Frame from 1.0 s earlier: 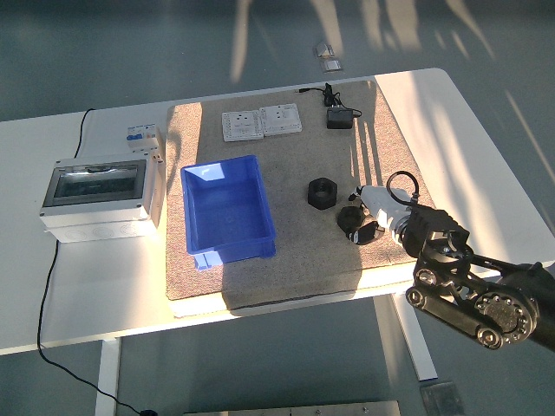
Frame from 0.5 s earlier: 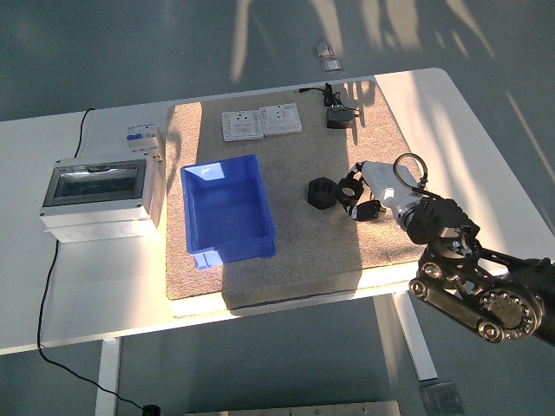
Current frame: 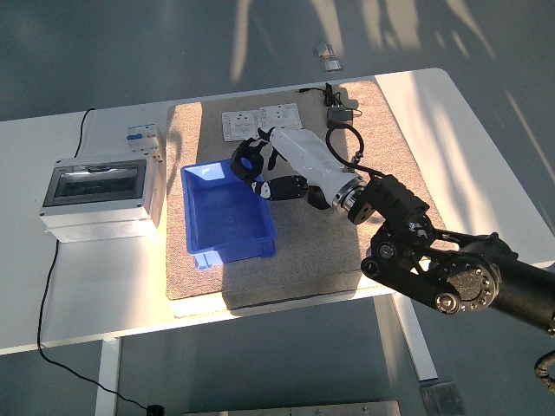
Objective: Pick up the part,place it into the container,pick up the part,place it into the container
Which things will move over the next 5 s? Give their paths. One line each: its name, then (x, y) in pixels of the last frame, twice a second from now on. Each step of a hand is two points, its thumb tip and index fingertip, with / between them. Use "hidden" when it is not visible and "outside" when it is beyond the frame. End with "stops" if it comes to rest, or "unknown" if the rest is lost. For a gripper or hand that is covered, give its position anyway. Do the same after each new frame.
small black hex nut: (246, 164) (227, 206) (247, 210) (228, 199) (222, 197) stops
white and black robot hand: (245, 180)/(242, 146) (230, 222)/(217, 190) (254, 218)/(231, 178) (268, 196)/(254, 148) (319, 188)/(321, 137) (317, 198)/(328, 147) (310, 213)/(316, 173) (316, 208)/(317, 179) (330, 188)/(323, 177) (330, 171)/(320, 158) (300, 191)/(310, 132)

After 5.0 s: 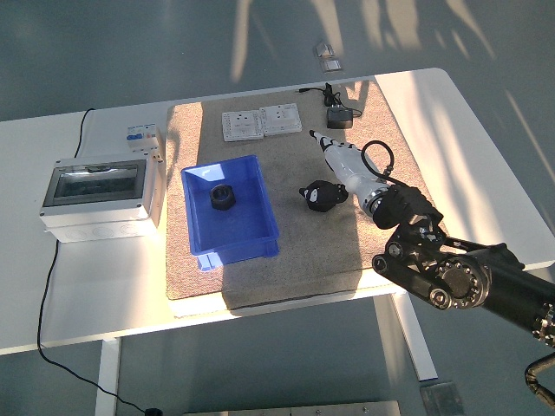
large black hex nut: (321, 196) (321, 196) (321, 191) (285, 180) (236, 188) (234, 219) (216, 240) stops
white and black robot hand: (300, 191)/(310, 132) (302, 212)/(315, 156) (310, 212)/(316, 171) (281, 197)/(278, 160) (236, 208)/(224, 167) (245, 220)/(232, 183) (256, 197)/(241, 166) (395, 151)/(400, 125) (464, 178)/(468, 165) (481, 184)/(489, 171) (478, 184)/(486, 171)

